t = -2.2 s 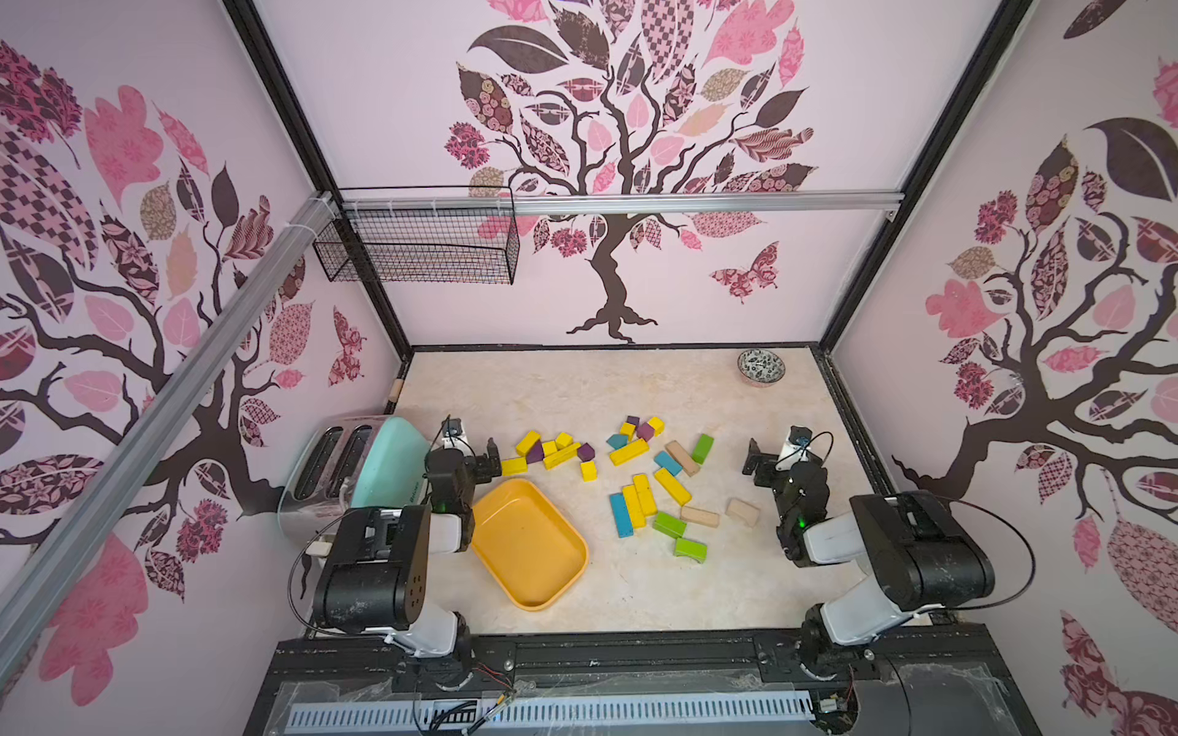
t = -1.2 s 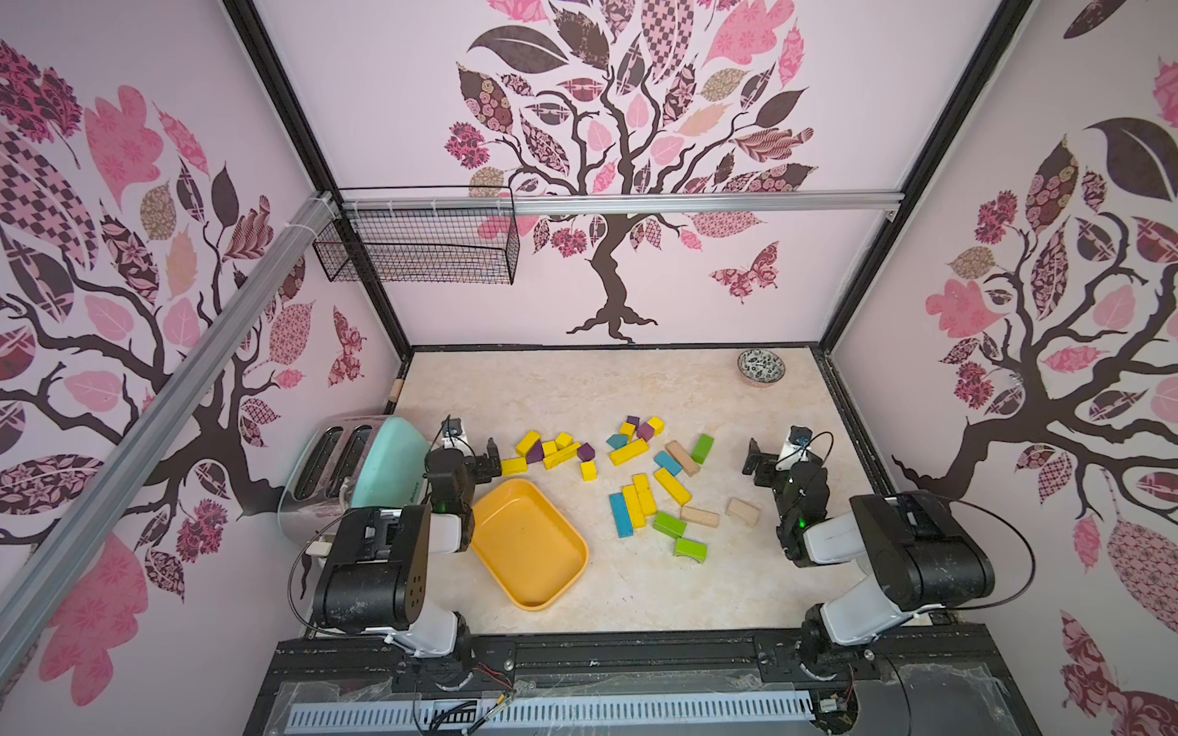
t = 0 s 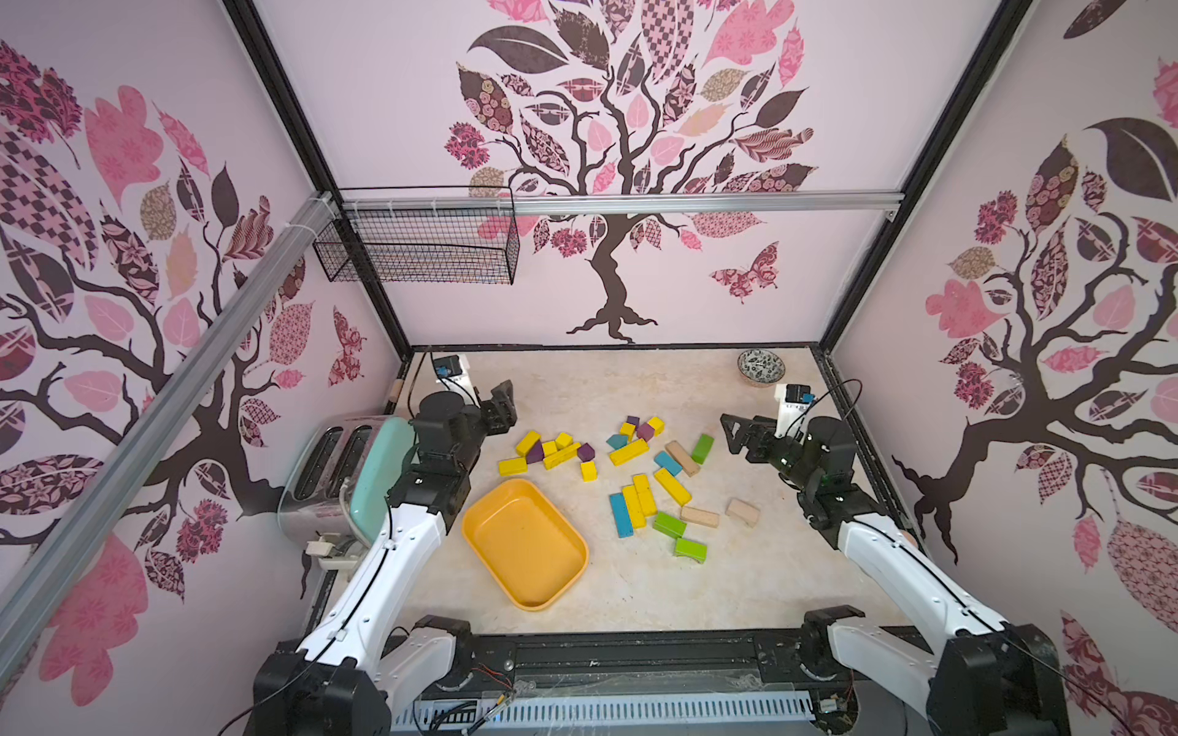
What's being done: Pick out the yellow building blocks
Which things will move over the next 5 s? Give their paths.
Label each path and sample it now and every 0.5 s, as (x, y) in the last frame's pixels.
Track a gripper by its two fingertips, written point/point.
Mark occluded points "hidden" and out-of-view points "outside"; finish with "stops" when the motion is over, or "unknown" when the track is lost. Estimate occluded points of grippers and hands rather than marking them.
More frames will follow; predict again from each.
robot's left gripper: (478, 389)/(510, 383) (556, 434)/(579, 447) (548, 470)/(573, 486) (493, 462)/(536, 465) (492, 462)/(537, 465) (495, 463)/(539, 466) (495, 465)/(540, 469) (492, 467)/(537, 470) (495, 467)/(539, 472) (473, 466)/(520, 463) (467, 467)/(514, 462)
robot's right gripper: (721, 417)/(753, 419) (668, 440)/(681, 437) (609, 454)/(624, 445) (586, 457)/(608, 447) (579, 464)/(601, 453) (576, 474)/(598, 462) (579, 472)/(595, 463) (584, 471)/(595, 463) (580, 464)/(592, 457) (574, 499)/(582, 488) (555, 542)/(561, 526)

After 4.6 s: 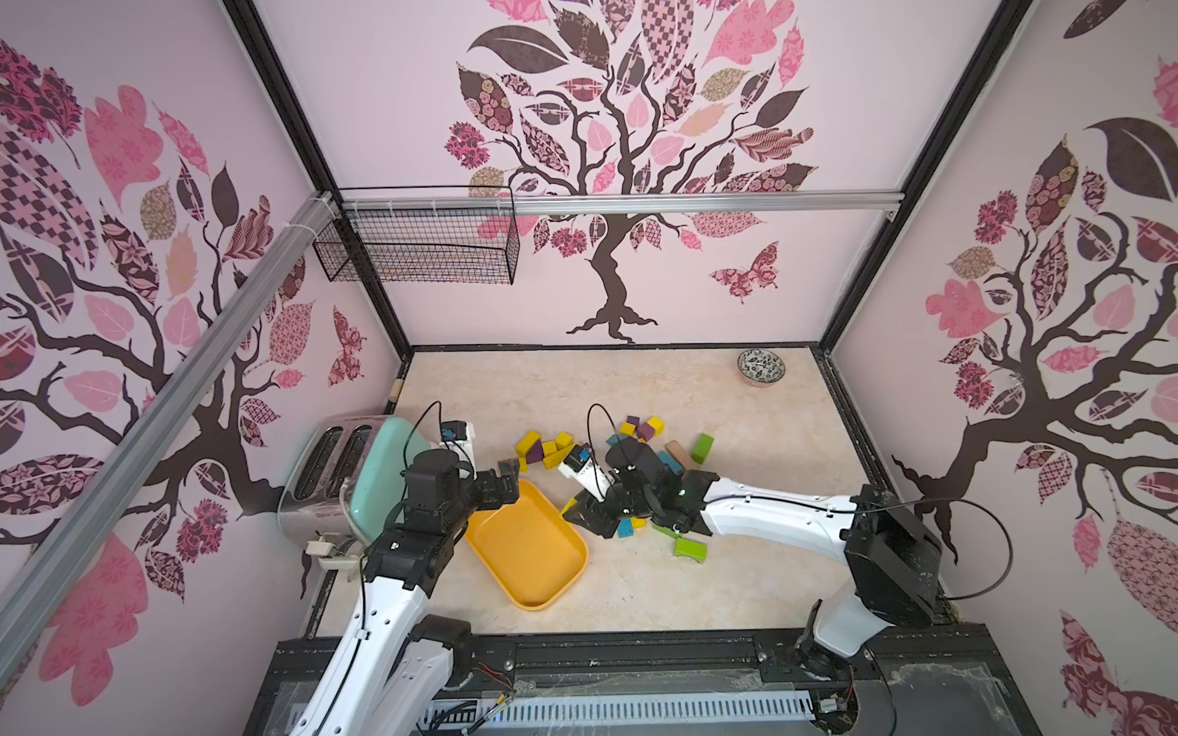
robot's left gripper: (472, 466)/(518, 463) (464, 468)/(511, 462) (455, 470)/(503, 460) (473, 469)/(514, 465) (528, 443)/(560, 442) (555, 430)/(585, 432) (542, 423)/(565, 420) (548, 420)/(569, 419) (550, 429)/(570, 430) stops
robot's right gripper: (565, 516)/(573, 504) (556, 542)/(562, 525) (553, 543)/(561, 521) (577, 523)/(594, 491) (626, 492)/(659, 465) (649, 485)/(679, 467) (645, 504)/(672, 485) stops

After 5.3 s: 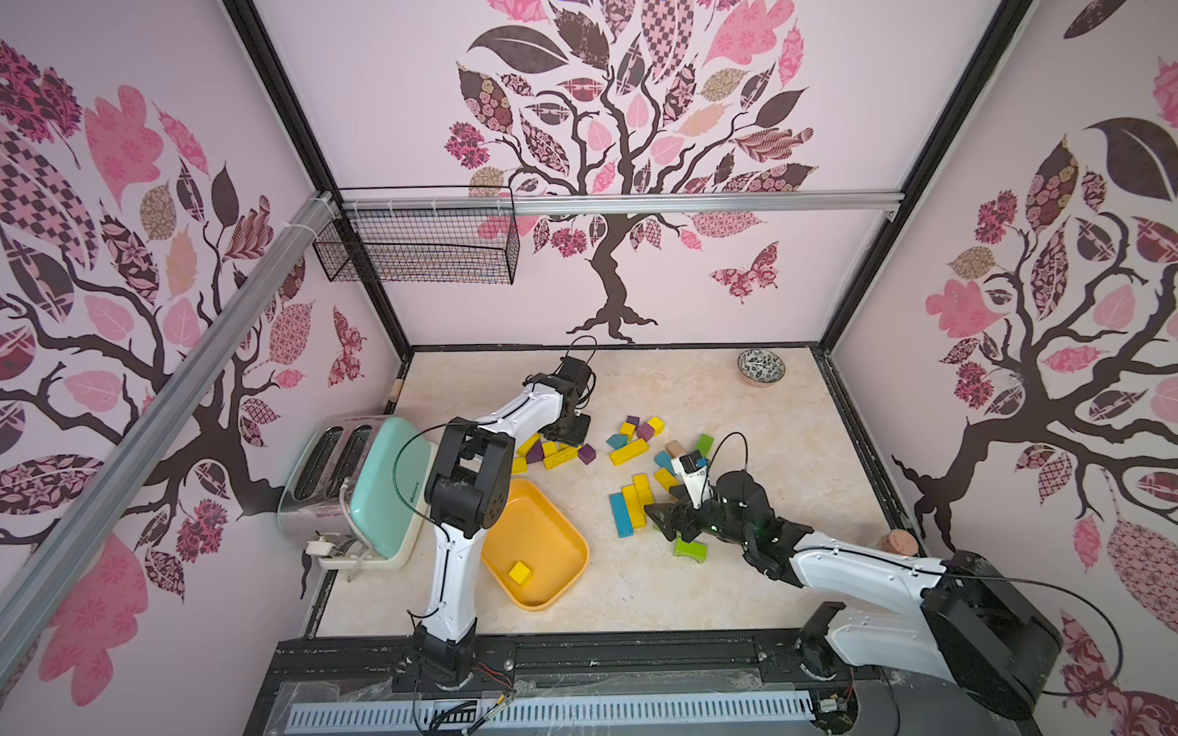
robot's left gripper: (560, 435)/(572, 438) (558, 436)/(573, 440) (559, 437)/(571, 440) (553, 409)/(566, 412) (532, 455)/(546, 460) (524, 482)/(538, 486) (516, 484)/(530, 487) stops
robot's right gripper: (645, 509)/(670, 492) (645, 509)/(670, 492) (644, 513)/(668, 496) (635, 515)/(655, 499) (636, 507)/(653, 489) (624, 541)/(636, 520) (623, 517)/(637, 500) (619, 502)/(635, 487) (619, 496)/(636, 483) (617, 494)/(635, 483) (604, 497)/(624, 487)

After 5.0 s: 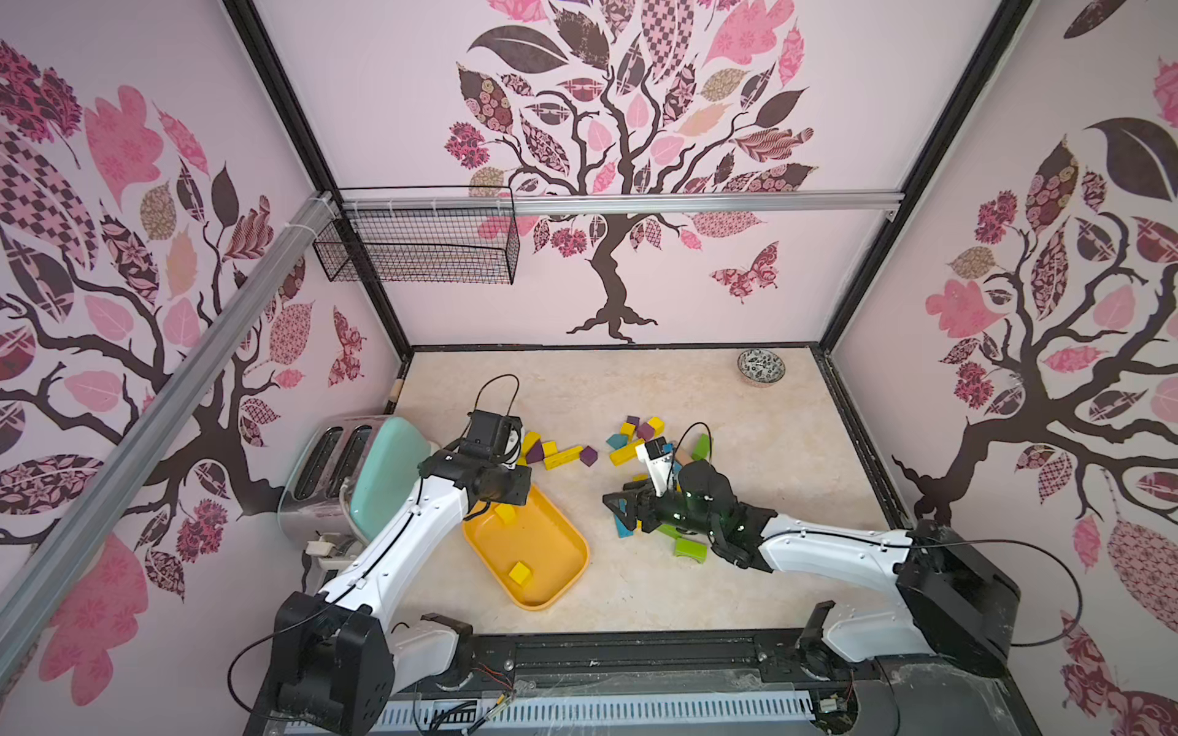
long yellow block: (563, 456) (563, 456) (563, 456) (563, 456) (563, 456) (561, 461) (561, 464) (562, 466) (565, 466) (573, 463) (577, 478)
robot's right gripper: (604, 499)/(624, 488) (595, 499)/(618, 486) (573, 478)/(597, 461) (549, 467)/(568, 445) (549, 469)/(565, 443) (559, 476)/(569, 457) (562, 472)/(571, 454) (565, 478)/(572, 463) (570, 468)/(573, 463) (581, 467)/(584, 462) (589, 488)/(592, 482)

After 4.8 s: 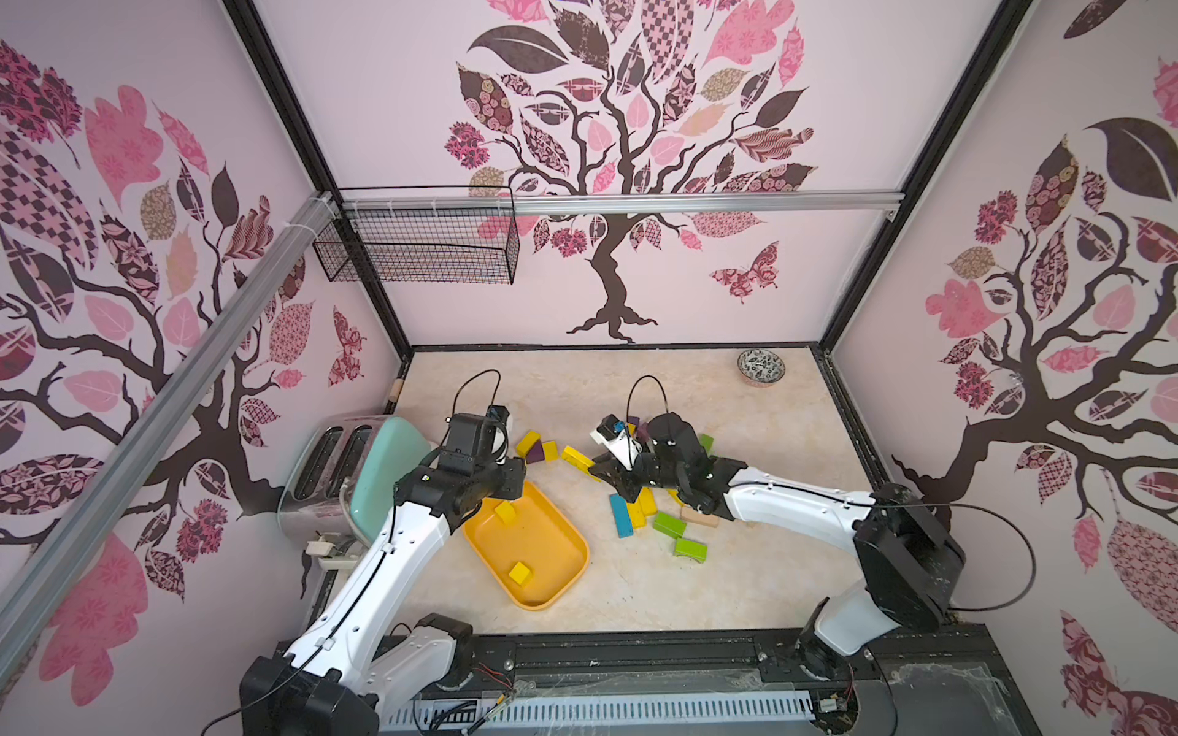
long yellow block: (580, 460) (572, 504) (558, 534) (554, 545) (545, 558) stops
robot's left gripper: (499, 468)/(524, 471) (495, 468)/(521, 470) (491, 466)/(517, 469) (489, 466)/(516, 469) (489, 466)/(515, 468) (488, 466)/(515, 468) (489, 466)/(515, 468) (491, 467)/(516, 470) (492, 466)/(519, 468) (505, 435)/(530, 435) (511, 420)/(535, 417)
robot's right gripper: (589, 470)/(593, 465) (584, 513)/(586, 506) (571, 542)/(573, 534) (566, 555)/(567, 546) (562, 560)/(565, 529) (561, 558)/(567, 526) (563, 544)/(576, 508) (573, 542)/(587, 505) (587, 549)/(601, 513) (600, 531)/(621, 496) (608, 520)/(631, 487)

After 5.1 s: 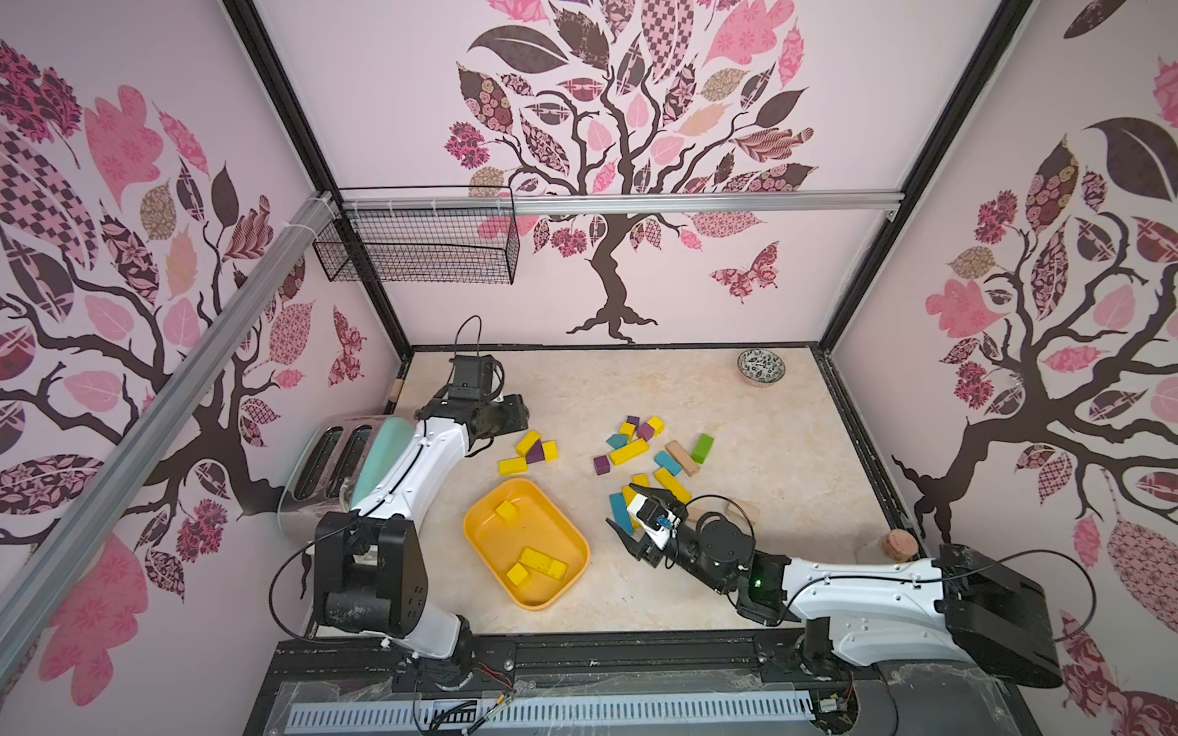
robot's left gripper: (504, 418)/(526, 412) (494, 421)/(513, 412) (508, 433)/(527, 425) (517, 445)/(535, 440) (509, 444)/(526, 439) (504, 443)/(517, 438) (506, 439)/(514, 436) (501, 442)/(516, 436) (504, 442)/(521, 436) (505, 450)/(523, 444) (506, 450)/(518, 446)

